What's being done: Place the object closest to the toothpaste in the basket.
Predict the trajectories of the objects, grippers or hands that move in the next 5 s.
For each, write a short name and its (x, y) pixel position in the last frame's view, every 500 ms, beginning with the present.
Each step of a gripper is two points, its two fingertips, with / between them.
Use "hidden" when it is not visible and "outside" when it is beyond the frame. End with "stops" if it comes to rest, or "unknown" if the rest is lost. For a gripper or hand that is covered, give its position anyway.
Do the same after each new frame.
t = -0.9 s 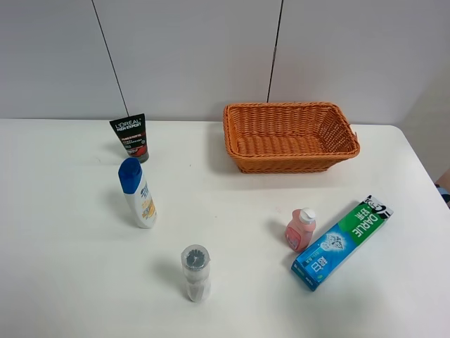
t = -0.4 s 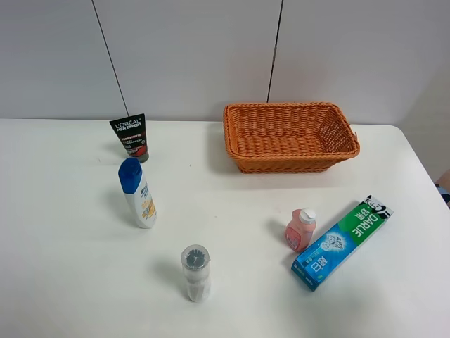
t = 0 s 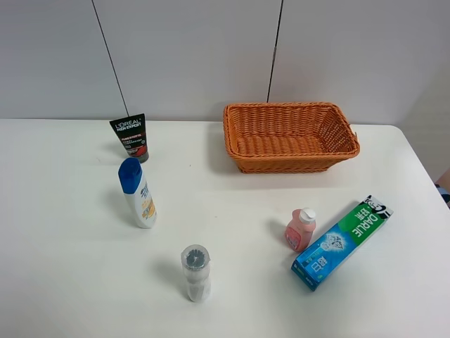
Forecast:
small pink bottle: (300, 230) (300, 230) (300, 230) (300, 230) (300, 230) (284, 153) (292, 75) (280, 111) (268, 146) (257, 149) (257, 149)
black robot gripper: outside (351, 186)/(383, 187) (281, 221)/(325, 208) (275, 237)/(317, 225) (278, 242)/(314, 232) (268, 158)/(299, 152) (281, 77)/(304, 75) (286, 85)/(315, 80) (292, 93)/(326, 84) outside outside

